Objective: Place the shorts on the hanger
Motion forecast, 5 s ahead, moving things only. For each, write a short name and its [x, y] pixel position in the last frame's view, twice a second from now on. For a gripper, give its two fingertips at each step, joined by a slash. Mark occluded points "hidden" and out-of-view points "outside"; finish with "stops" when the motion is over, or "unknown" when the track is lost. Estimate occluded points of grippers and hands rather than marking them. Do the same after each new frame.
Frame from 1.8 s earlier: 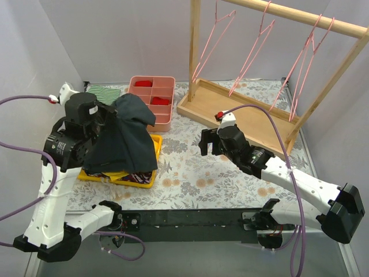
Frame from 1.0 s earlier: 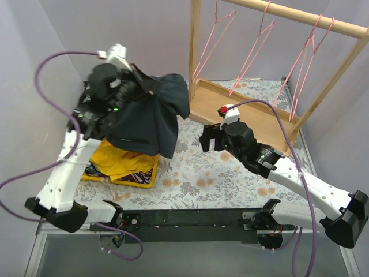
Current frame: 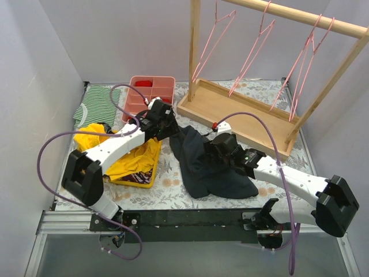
dark navy shorts: [210, 166] [210, 166] [209, 165] [202, 152] [190, 127] [197, 143] [190, 160] [188, 163] [189, 162] [190, 160] [193, 155]
robot's left gripper: [168, 135]/[179, 131] [174, 132]/[181, 129] [175, 135]/[177, 134] [169, 119]/[170, 119] [157, 74]/[158, 74] [156, 98]/[158, 98] [148, 132]/[149, 132] [146, 135]/[148, 135] [147, 137]/[148, 136] [145, 137]/[146, 136] [142, 138]/[143, 138]
robot's right gripper: [207, 157]/[224, 152] [211, 163]/[225, 160] [197, 146]/[216, 141] [205, 140]/[205, 140] [211, 112]/[211, 112] [206, 133]/[212, 131] [193, 155]/[208, 149] [179, 144]/[194, 140] [171, 131]/[187, 128] [186, 137]/[188, 137] [194, 132]/[194, 132]

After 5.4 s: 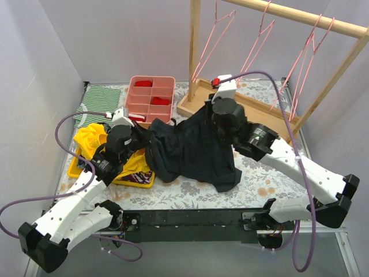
dark navy shorts: [195, 150] [197, 140] [195, 155] stops
robot's left gripper: [151, 131]/[152, 131] [159, 128]/[160, 128] [160, 145]/[162, 144] [158, 102]/[171, 99] [185, 56]/[201, 57] [192, 49]/[206, 51] [209, 53]/[225, 57] [205, 54]/[214, 55] [205, 58]/[213, 59] [207, 60]/[214, 61] [208, 59]/[210, 59]
robot's right gripper: [208, 105]/[208, 105] [225, 115]/[225, 115] [224, 163]/[224, 163] [223, 171]/[229, 171] [219, 169]/[229, 168] [218, 169]/[228, 168] [217, 169]/[227, 168] [217, 170]/[228, 169] [217, 170]/[228, 169] [218, 170]/[228, 169] [219, 165]/[230, 164]

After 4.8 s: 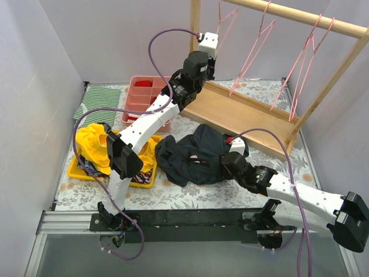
dark navy shorts: [198, 155] [198, 155] [198, 155] [198, 155] [198, 155] [199, 156] [199, 156] [198, 156] [197, 155] [193, 150] [187, 138]
pink wire hanger: [219, 38] [213, 31] [208, 32] [193, 55] [176, 113] [179, 152] [177, 161] [177, 164] [177, 160] [171, 142] [166, 124]
robot's left gripper: [209, 62]/[211, 62] [207, 51]/[209, 51] [198, 56]/[200, 57] [175, 88]/[177, 89] [153, 141]/[154, 142] [156, 171]/[157, 172] [156, 179]/[157, 180] [157, 179]/[159, 179] [159, 178]/[160, 179] [154, 161]/[156, 162] [157, 148]/[158, 149]
robot's right gripper: [219, 168]/[229, 167] [219, 161]/[230, 159] [219, 159]/[231, 157] [218, 156]/[230, 154] [221, 166]/[232, 165] [222, 171]/[230, 171] [226, 170]/[226, 170] [225, 164]/[225, 164] [215, 147]/[215, 147] [193, 122]/[193, 122] [167, 123]/[168, 123]

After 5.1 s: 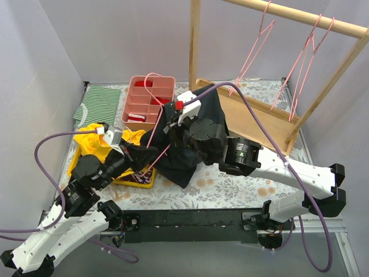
dark navy shorts: [186, 136] [180, 106] [181, 99] [180, 95] [179, 94] [174, 93] [176, 104] [181, 120] [185, 144] [186, 153] [186, 155]
pink wire hanger: [166, 122] [160, 105] [159, 101] [157, 97] [156, 96] [153, 91] [164, 96] [172, 112] [176, 138] [175, 151] [175, 155]
robot's left gripper: [156, 147]/[157, 148] [152, 133]/[154, 133] [153, 128]/[154, 129] [153, 125]/[154, 125] [152, 124]/[154, 125] [152, 118]/[153, 118] [169, 120]/[170, 120] [170, 134]/[172, 134] [175, 167]/[177, 167] [166, 179]/[175, 177] [157, 162]/[165, 159]
robot's right gripper: [168, 122]/[169, 122] [173, 139]/[187, 132] [161, 145]/[178, 140] [154, 141]/[170, 142] [152, 137]/[166, 140] [168, 149]/[168, 149] [169, 158]/[169, 158] [172, 157]/[172, 157] [176, 162]/[176, 162] [183, 174]/[183, 174] [185, 177]/[185, 177]

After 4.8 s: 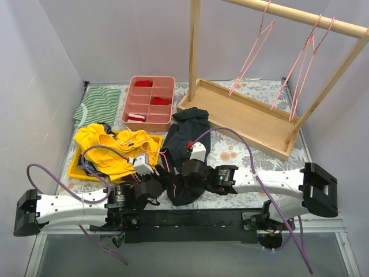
dark navy shorts: [186, 155] [187, 155] [187, 155] [187, 155] [187, 155] [184, 151] [175, 137] [168, 126] [166, 141] [168, 154] [169, 167]
pink wire hanger: [175, 155] [175, 155] [175, 154] [175, 155] [176, 155] [174, 148] [161, 127] [154, 109] [158, 114] [162, 126] [162, 136]
robot's left gripper: [162, 175]/[173, 173] [162, 162]/[168, 159] [165, 161]/[171, 159] [166, 162]/[170, 160] [167, 163]/[171, 162] [172, 155]/[173, 155] [156, 133]/[158, 132] [154, 120]/[155, 119] [158, 115]/[160, 115] [162, 125]/[164, 124] [163, 137]/[164, 137]
robot's right gripper: [185, 176]/[185, 176] [185, 177]/[185, 177] [185, 175]/[185, 175] [185, 176]/[185, 176] [186, 178]/[186, 178] [183, 174]/[183, 174] [166, 140]/[166, 140] [166, 119]/[166, 119] [152, 131]/[152, 131] [164, 135]/[164, 135] [165, 163]/[168, 161]

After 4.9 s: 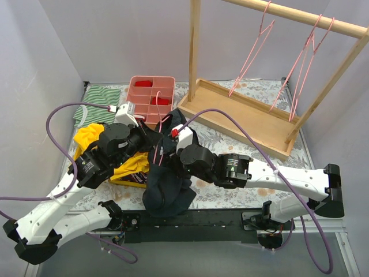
dark navy shorts: [170, 167] [168, 170] [167, 173] [167, 169] [168, 166] [173, 166] [176, 165] [176, 162] [176, 155] [176, 150] [178, 149]
pink wire hanger: [161, 136] [162, 138] [163, 140] [163, 140] [165, 140] [171, 138] [176, 136] [178, 133] [176, 121] [175, 112] [176, 111]
robot's left gripper: [162, 135]/[163, 134] [162, 142]/[164, 142] [162, 141]/[163, 141] [163, 144]/[164, 145] [162, 141]/[163, 142] [173, 140]/[174, 141] [176, 140]/[177, 140] [173, 138]/[179, 140] [150, 143]/[165, 146] [147, 150]/[164, 154] [152, 150]/[166, 154]
robot's right gripper: [168, 163]/[169, 162] [166, 157]/[177, 149] [172, 135]/[185, 129] [185, 112]/[185, 112] [185, 115]/[197, 110] [172, 118]/[181, 111] [168, 110]/[177, 105] [169, 105]/[169, 105] [165, 88]/[165, 88] [167, 82]/[167, 82] [168, 82]/[168, 82]

